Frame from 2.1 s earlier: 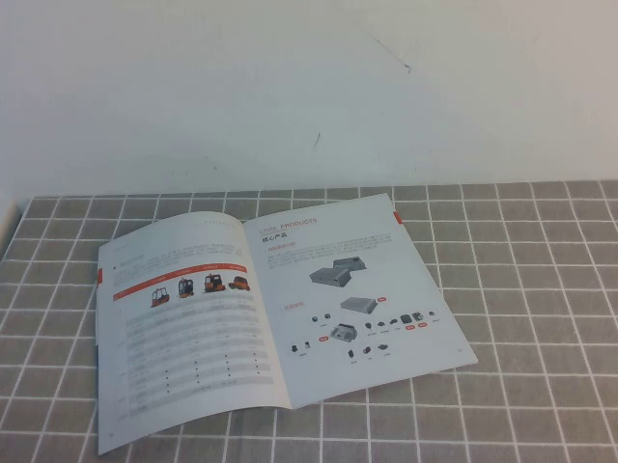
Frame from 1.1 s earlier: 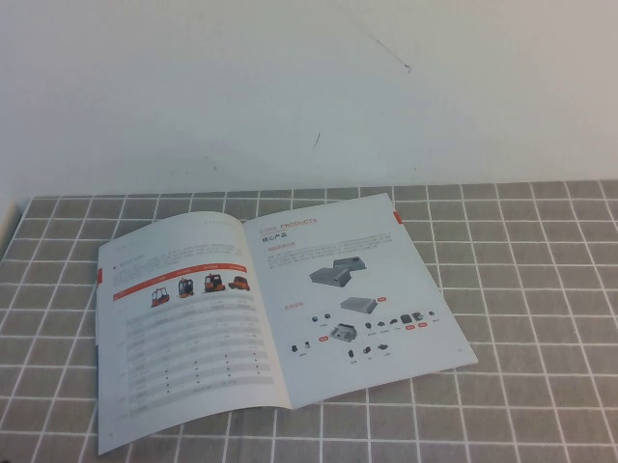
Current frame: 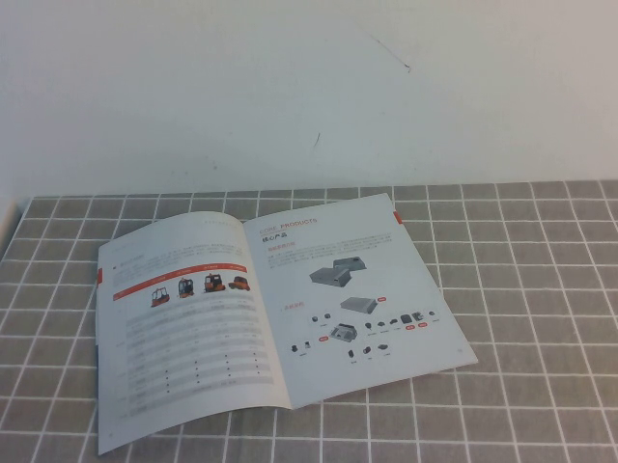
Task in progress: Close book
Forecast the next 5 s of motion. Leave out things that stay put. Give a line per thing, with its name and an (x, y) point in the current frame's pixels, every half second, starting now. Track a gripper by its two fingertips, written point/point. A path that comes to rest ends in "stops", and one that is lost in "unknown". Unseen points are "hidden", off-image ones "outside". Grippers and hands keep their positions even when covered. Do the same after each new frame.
white brochure book: (273, 313) (273, 313) (273, 313) (273, 313) (273, 312) (272, 311) (272, 309) (293, 299) (326, 284) (347, 286) (353, 296)
left gripper: outside outside outside (115, 274)/(120, 291) (152, 301)/(154, 316) (142, 313)/(144, 327) (134, 315)/(136, 329) (167, 280)/(170, 293) (228, 218)/(231, 232) (251, 166)/(251, 181) (222, 84)/(221, 105)
right gripper: outside outside outside (513, 224)/(520, 244) (403, 282)/(412, 305) (399, 301)/(403, 319) (398, 300)/(403, 319) (398, 300)/(403, 318) (398, 299)/(403, 318) (413, 232)/(424, 259) (409, 256)/(420, 281)

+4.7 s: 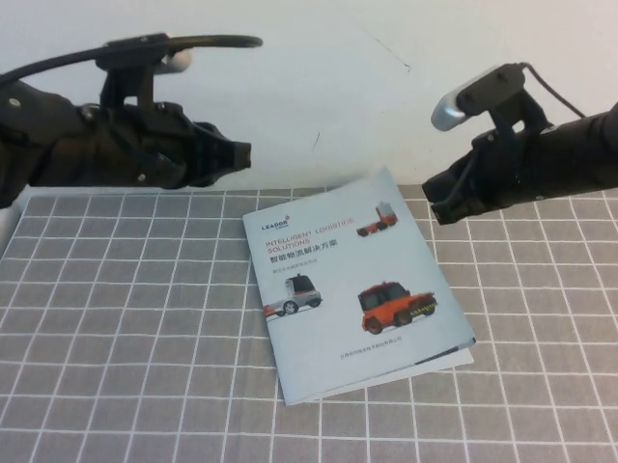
left gripper: (249, 148)/(249, 164) (204, 42)/(203, 66) (104, 157)/(108, 180) (66, 252)/(74, 267) (35, 328)/(48, 337) (36, 330)/(49, 339) (37, 330)/(50, 340) outside outside outside outside
right gripper: (424, 187)/(437, 220) (400, 302)/(408, 321) (407, 215)/(420, 251) outside outside outside outside outside outside outside outside

